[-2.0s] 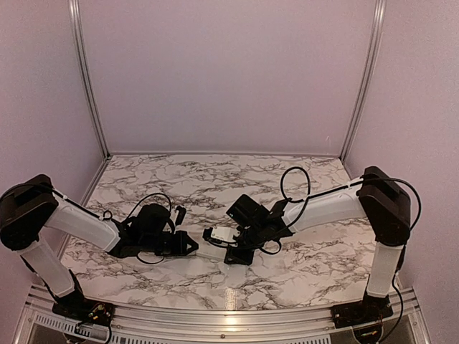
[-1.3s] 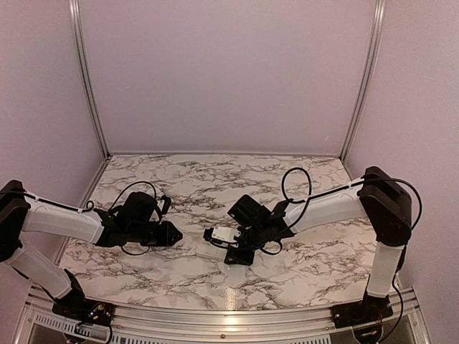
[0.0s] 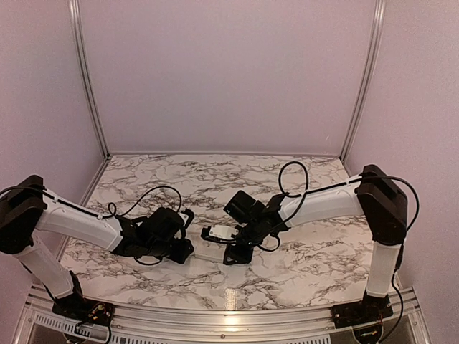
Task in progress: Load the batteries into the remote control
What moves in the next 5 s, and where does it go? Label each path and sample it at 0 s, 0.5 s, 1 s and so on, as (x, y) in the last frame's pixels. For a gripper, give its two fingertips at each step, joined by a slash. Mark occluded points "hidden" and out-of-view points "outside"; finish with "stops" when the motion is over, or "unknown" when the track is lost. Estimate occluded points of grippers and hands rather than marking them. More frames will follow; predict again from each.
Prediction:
white remote control: (219, 254) (212, 257) (208, 262) (209, 270) (209, 270) (209, 271) (207, 268) (205, 265) (204, 237) (199, 206) (199, 198)
robot's left gripper: (186, 247)/(192, 249) (179, 228)/(191, 242) (194, 251)/(199, 273) (200, 261)/(202, 282) (201, 263)/(202, 282) (201, 263)/(202, 282) (199, 258)/(201, 279) (198, 262)/(199, 275) (188, 238)/(190, 252) (178, 207)/(179, 221) (180, 202)/(180, 218)
robot's right gripper: (225, 263)/(228, 255) (220, 265)/(221, 255) (222, 272)/(222, 261) (222, 280)/(220, 269) (225, 280)/(223, 269) (225, 281)/(223, 270) (224, 278)/(222, 266) (222, 275)/(220, 263) (230, 229)/(237, 190) (228, 224)/(228, 187) (215, 229)/(211, 198)

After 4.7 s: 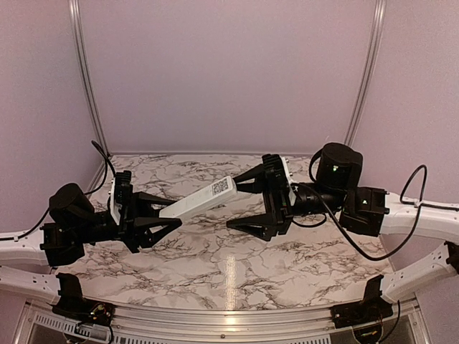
white remote control: (199, 200) (199, 197) (201, 195) (201, 198) (202, 195) (209, 210) (214, 235) (217, 237) (231, 248) (245, 259) (251, 264)
robot's left gripper: (179, 205)/(180, 220) (179, 201)/(179, 217) (181, 201)/(181, 217) (183, 202)/(182, 219) (164, 180)/(171, 212) (134, 178)/(155, 181) (123, 182)/(145, 180) (115, 184)/(139, 180) (116, 187)/(140, 183) (116, 190)/(141, 187) (125, 190)/(151, 188)
robot's right gripper: (227, 224)/(224, 187) (214, 225)/(210, 194) (206, 220)/(202, 190) (203, 208)/(202, 191) (206, 197)/(206, 182) (206, 219)/(210, 209) (210, 238)/(215, 230) (207, 241)/(212, 232) (239, 264)/(243, 255) (244, 269)/(248, 259) (230, 266)/(240, 246)

